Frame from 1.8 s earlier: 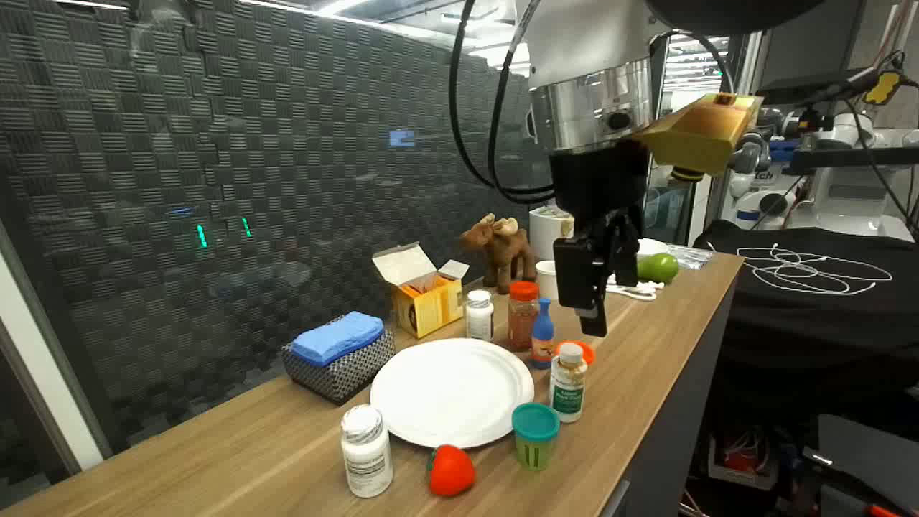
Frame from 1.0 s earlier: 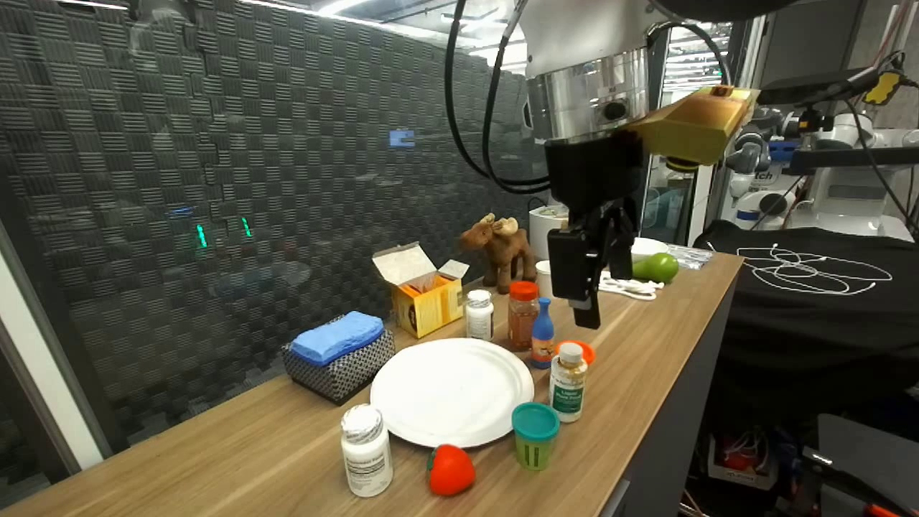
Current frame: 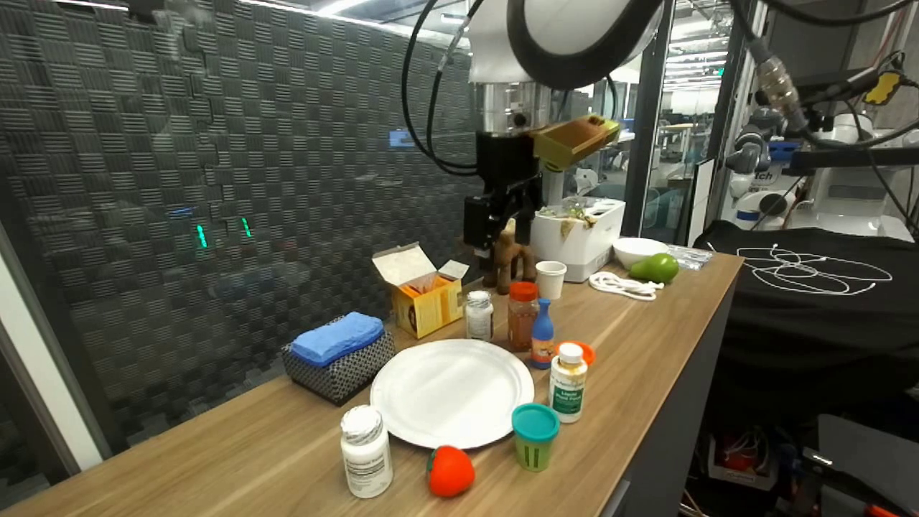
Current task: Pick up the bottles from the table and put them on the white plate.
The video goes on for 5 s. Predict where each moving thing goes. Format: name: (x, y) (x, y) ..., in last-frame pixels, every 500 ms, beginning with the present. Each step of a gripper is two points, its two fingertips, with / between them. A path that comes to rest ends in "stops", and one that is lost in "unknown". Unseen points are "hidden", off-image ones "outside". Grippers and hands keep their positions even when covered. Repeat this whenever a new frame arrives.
small white pill bottle: (480, 314) (480, 314) (480, 314) (480, 314) (481, 310) (471, 302) (441, 329) (418, 350) (417, 363) stops
gripper: (521, 244)/(489, 270) (496, 290)/(468, 319) (492, 286)/(464, 313) (488, 294)/(468, 315) (488, 291)/(475, 306) (475, 281)/(461, 296) (445, 307)/(427, 323) (426, 327)/(408, 343) (426, 339)/(409, 355) (428, 340)/(406, 360) (438, 305)/(396, 336)

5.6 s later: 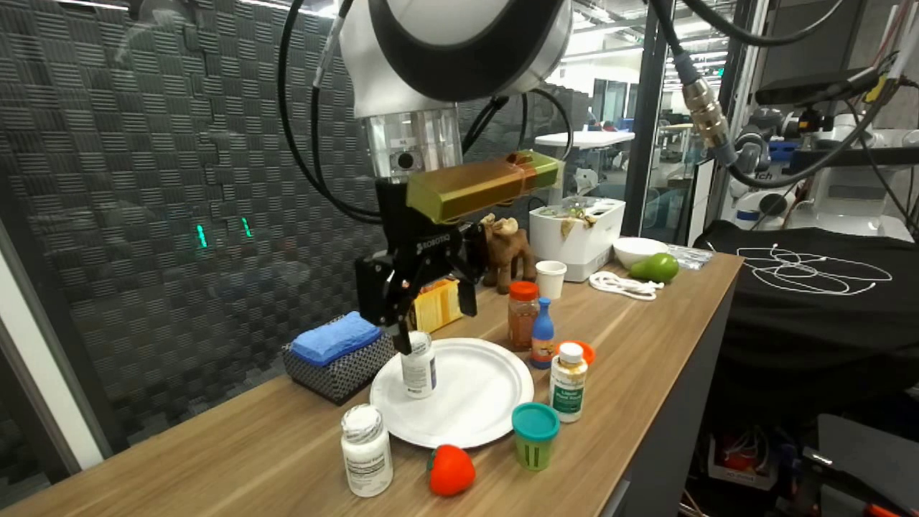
larger white pill bottle: (366, 451) (366, 451) (366, 451) (367, 448) (368, 445) (371, 428) (375, 395) (382, 364) (414, 372) (426, 384) (431, 388)
gripper: (466, 314)/(407, 349) (445, 371)/(372, 414) (415, 386)/(333, 432) (407, 399)/(327, 445) (392, 419)/(349, 444) (390, 413)/(357, 434) (381, 378)/(346, 396) (404, 341)/(372, 354) (436, 352)/(407, 364) (445, 361)/(415, 373) (449, 369)/(420, 381)

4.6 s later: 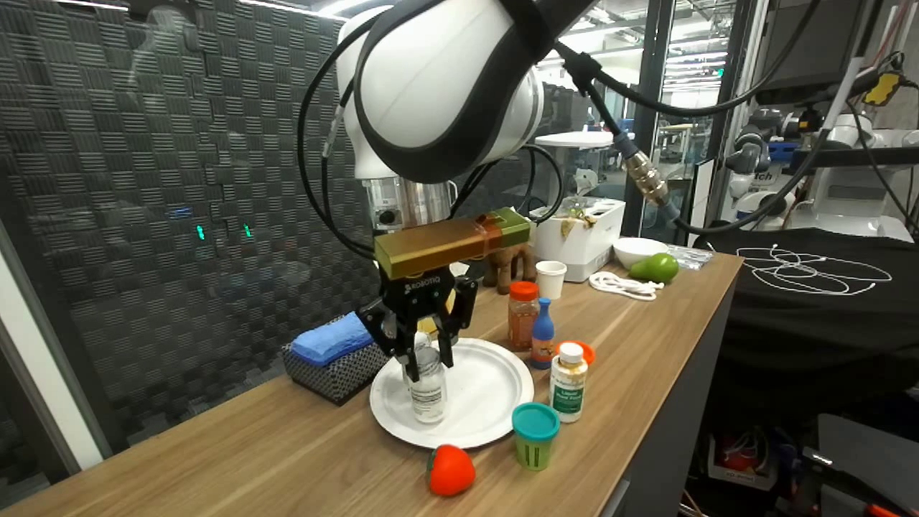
spice jar with red lid: (523, 316) (523, 316) (523, 316) (523, 316) (523, 316) (523, 316) (523, 316) (523, 316) (521, 314) (506, 297) (474, 269)
gripper: (446, 363)/(416, 376) (451, 368)/(419, 381) (463, 334)/(398, 356) (519, 260)/(459, 278) (538, 247)/(485, 261) (547, 264)/(498, 279) (550, 283)/(502, 300) (551, 294)/(512, 306) (539, 298)/(515, 306) (524, 284)/(500, 292) (491, 255)/(465, 262)

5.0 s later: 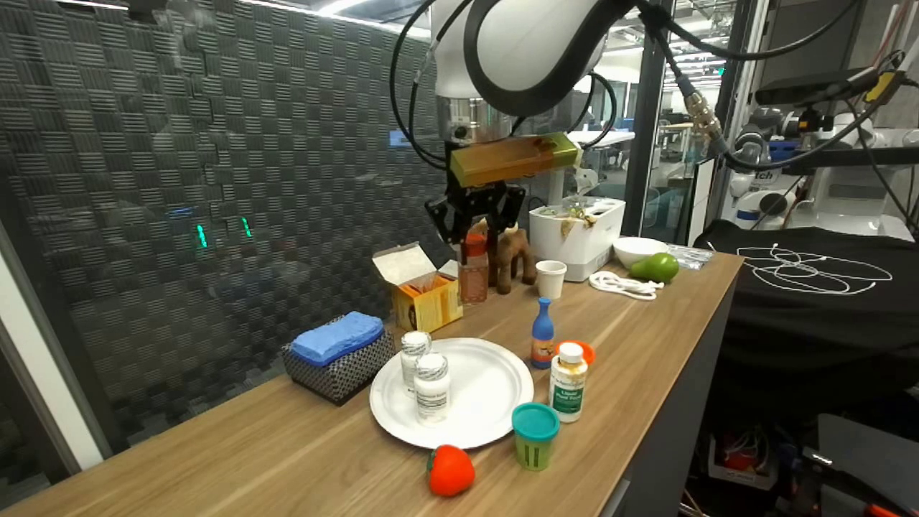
spice jar with red lid: (474, 269) (452, 300) (452, 336) (456, 352) (455, 338) (447, 334) (437, 340) stops
gripper: (491, 255)/(465, 262) (472, 282)/(444, 290) (472, 317)/(444, 326) (472, 333)/(444, 343) (476, 312)/(450, 323) (465, 314)/(438, 324) (452, 321)/(425, 331) (457, 316)/(413, 334) (485, 306)/(430, 329) (555, 315)/(496, 339) (595, 318)/(534, 338)

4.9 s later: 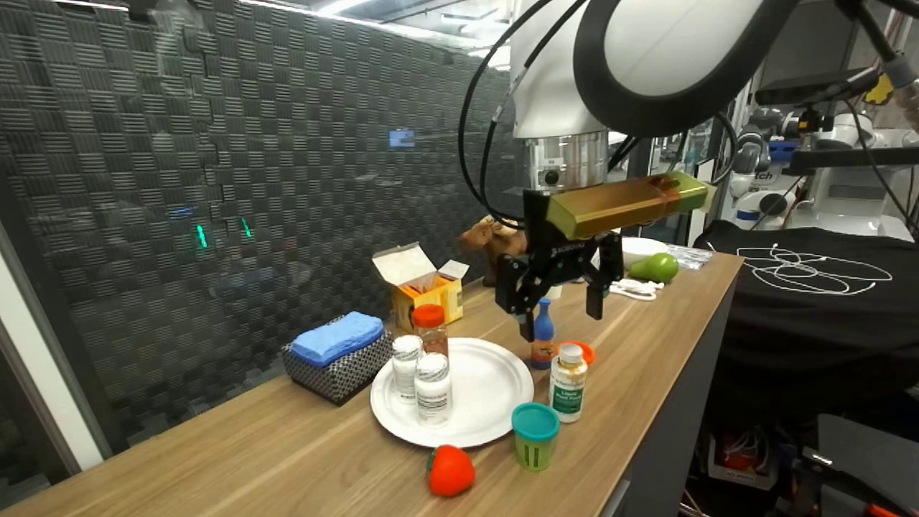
bottle with green label: (567, 382) (567, 382) (567, 382) (567, 382) (563, 382) (558, 368) (538, 342) (505, 332) (481, 332) (469, 339) (462, 341)
gripper: (591, 316)/(530, 337) (600, 328)/(538, 344) (601, 336)/(538, 351) (597, 355)/(547, 368) (576, 361)/(556, 366) (580, 348)/(560, 354) (549, 315)/(529, 322) (510, 304)/(492, 308) (493, 317)/(475, 319) (482, 322)/(463, 324) (478, 325)/(452, 328)

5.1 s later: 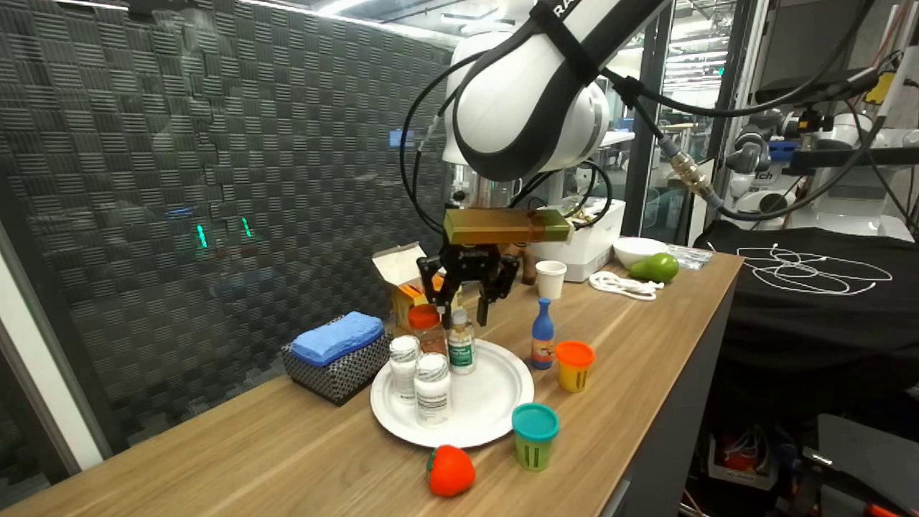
yellow tub with orange lid: (574, 366) (574, 366) (574, 366) (574, 366) (574, 366) (574, 366) (572, 364) (568, 358) (563, 352) (532, 348) (493, 360)
gripper: (480, 324)/(448, 327) (479, 306)/(421, 311) (490, 279)/(429, 286) (564, 288)/(504, 305) (603, 310)/(552, 334) (614, 344)/(568, 373) (599, 338)/(554, 364) (586, 347)/(561, 362) (585, 343)/(560, 359) (538, 324)/(511, 344) (501, 339)/(474, 357)

